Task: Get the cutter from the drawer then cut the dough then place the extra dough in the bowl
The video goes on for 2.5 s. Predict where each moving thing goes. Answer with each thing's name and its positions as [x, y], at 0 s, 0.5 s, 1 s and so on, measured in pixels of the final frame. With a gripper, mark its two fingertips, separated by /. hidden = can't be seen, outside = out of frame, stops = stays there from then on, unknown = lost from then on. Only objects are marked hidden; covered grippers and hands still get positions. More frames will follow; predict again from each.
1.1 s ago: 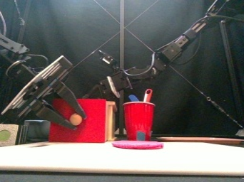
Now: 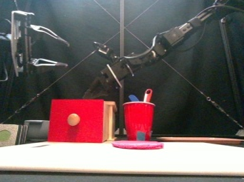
round metal dough cutter: hidden hidden hidden hidden [101, 73] [193, 116]
left gripper: [69, 46]/[67, 65] [62, 46]/[61, 61] [56, 47]/[56, 58] [56, 49]/[57, 59] [57, 52]/[57, 62] [75, 58]/[71, 66]
right gripper: [82, 100]/[84, 103] [81, 102]/[85, 105] [81, 105]/[86, 107] [80, 108]/[85, 109] [101, 60]/[104, 62] [182, 101]/[186, 103]

